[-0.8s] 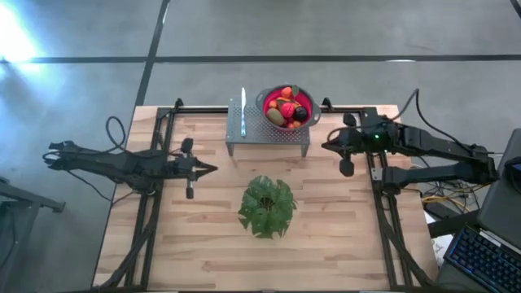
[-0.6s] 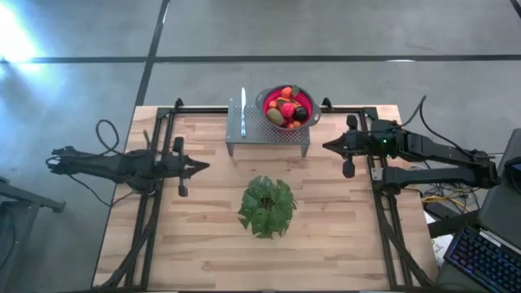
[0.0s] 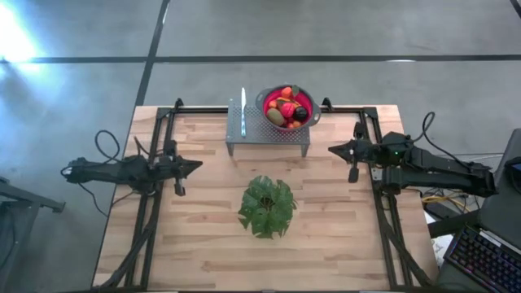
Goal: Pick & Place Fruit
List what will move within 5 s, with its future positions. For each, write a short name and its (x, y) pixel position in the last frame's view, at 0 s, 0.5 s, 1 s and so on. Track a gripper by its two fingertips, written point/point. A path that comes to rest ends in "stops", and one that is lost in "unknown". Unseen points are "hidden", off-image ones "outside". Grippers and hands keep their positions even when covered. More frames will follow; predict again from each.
robot's right gripper: (327, 149)/(327, 149) (336, 152)/(336, 152) (334, 150)/(334, 150) (330, 160)/(330, 160) stops

